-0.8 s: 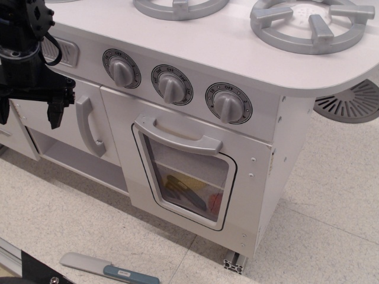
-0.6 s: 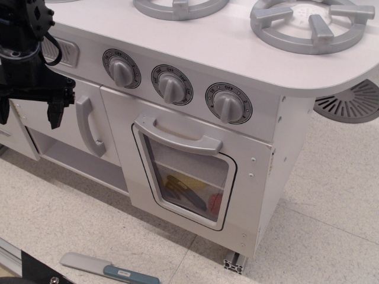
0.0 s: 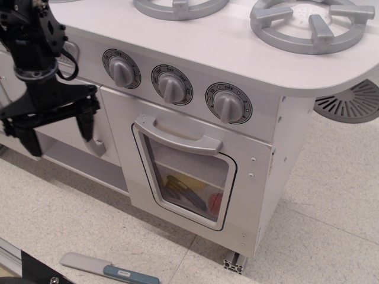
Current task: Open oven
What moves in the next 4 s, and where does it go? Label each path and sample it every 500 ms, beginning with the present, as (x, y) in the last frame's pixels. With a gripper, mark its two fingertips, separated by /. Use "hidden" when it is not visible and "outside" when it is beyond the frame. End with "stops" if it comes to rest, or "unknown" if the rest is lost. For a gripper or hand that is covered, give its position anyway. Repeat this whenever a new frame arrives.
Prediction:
white oven door with window and grey handle: (188, 172) (188, 172) (188, 172) (188, 172) (186, 177) (180, 189) (177, 202) (176, 211) (178, 222)
black robot gripper: (37, 156)/(88, 140) (85, 166)/(122, 137) (112, 167)/(144, 135) (139, 167)/(165, 133) (139, 174)/(166, 138) (97, 181)/(134, 153) (80, 159)/(124, 143) (80, 145)/(128, 138) (102, 188)/(149, 173)

